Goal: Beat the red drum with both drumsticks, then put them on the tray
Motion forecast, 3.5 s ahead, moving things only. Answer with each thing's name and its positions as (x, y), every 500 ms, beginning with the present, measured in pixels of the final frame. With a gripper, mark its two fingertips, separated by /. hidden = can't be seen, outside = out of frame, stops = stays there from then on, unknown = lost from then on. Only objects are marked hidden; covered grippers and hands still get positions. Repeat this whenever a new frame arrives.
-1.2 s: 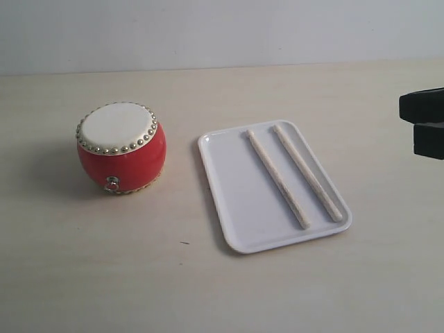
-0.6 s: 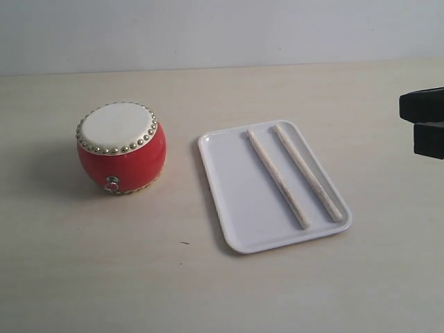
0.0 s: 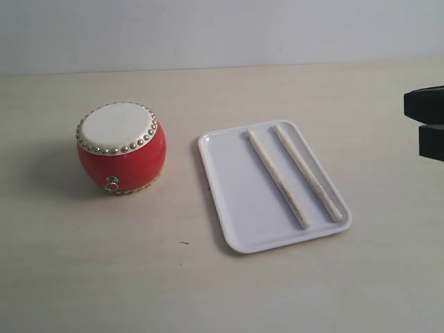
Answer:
robot's right gripper: (405, 105)/(405, 105) outside outside outside outside stops

